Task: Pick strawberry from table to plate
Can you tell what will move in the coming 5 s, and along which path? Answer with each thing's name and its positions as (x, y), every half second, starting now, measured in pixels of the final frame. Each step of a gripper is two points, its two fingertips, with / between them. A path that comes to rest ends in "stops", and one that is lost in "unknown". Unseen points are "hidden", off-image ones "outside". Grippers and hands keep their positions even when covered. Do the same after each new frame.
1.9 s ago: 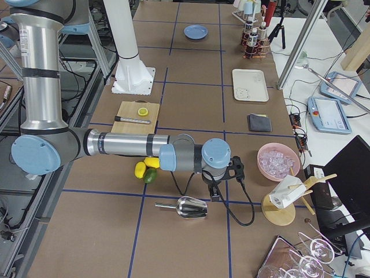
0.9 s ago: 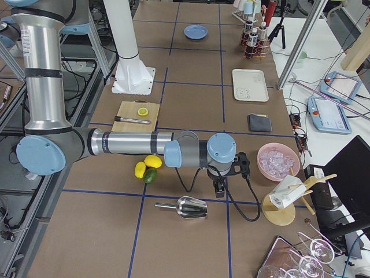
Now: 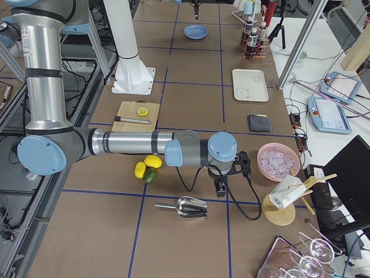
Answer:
blue plate: (195, 32) (195, 32) (195, 32) (195, 32) (195, 33) (195, 38) (197, 53) (199, 69) (193, 77) (191, 81) (191, 82)
robot's left gripper: (197, 19)/(196, 22) (197, 22)/(196, 26) (196, 26)/(195, 30) (195, 28)/(195, 31) (195, 29)/(195, 30) (199, 27)/(199, 27) (210, 37)/(210, 37) (196, 63)/(196, 63) (189, 72)/(189, 72) (189, 70)/(191, 71) (198, 59)/(202, 62)
robot's right gripper: (215, 170)/(219, 191) (215, 170)/(219, 191) (215, 170)/(219, 191) (215, 170)/(219, 191) (219, 167)/(223, 188) (224, 163)/(228, 184) (224, 156)/(228, 176) (227, 143)/(228, 161) (224, 138)/(224, 155) (220, 136)/(220, 152) (210, 137)/(209, 152)

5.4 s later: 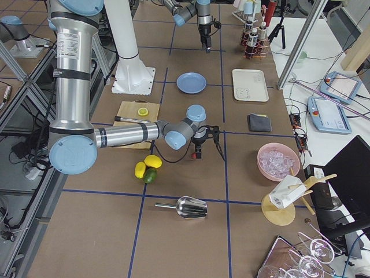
red strawberry: (195, 155) (195, 153) (196, 151) (201, 130) (205, 102) (196, 90) (192, 85) (191, 83) (191, 83) hidden hidden
robot's left gripper: (204, 52)/(207, 55) (205, 50)/(209, 53) (207, 48)/(211, 51) (211, 41)/(214, 45) (215, 30)/(215, 35) (218, 17)/(216, 23) (219, 13)/(217, 19) (219, 13)/(217, 19) (219, 12)/(217, 18) (219, 11)/(217, 17) (218, 5)/(215, 11)
robot's right gripper: (200, 143)/(200, 157) (195, 150)/(195, 160) (196, 151)/(196, 156) (202, 131)/(203, 136) (206, 97)/(206, 101) (196, 86)/(196, 90) (193, 83)/(193, 86) (191, 82)/(191, 85) (191, 76)/(191, 83) (198, 72)/(198, 81) (210, 88)/(213, 99)

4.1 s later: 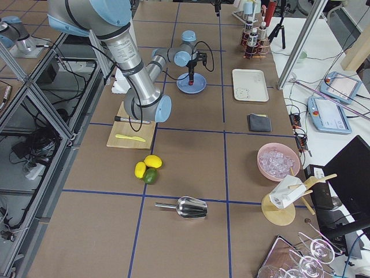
robot's left gripper: (219, 12)/(217, 18) (219, 11)/(217, 17) (218, 3)/(215, 9) outside/(213, 1) outside/(212, 0) outside/(210, 1) outside/(209, 2) outside/(209, 1) outside stops
robot's right gripper: (192, 74)/(192, 83) (200, 74)/(200, 83) (213, 94)/(216, 105) (220, 130)/(226, 146) (215, 164)/(218, 184) (206, 179)/(208, 201) (206, 182)/(207, 204) (209, 182)/(210, 204) stops

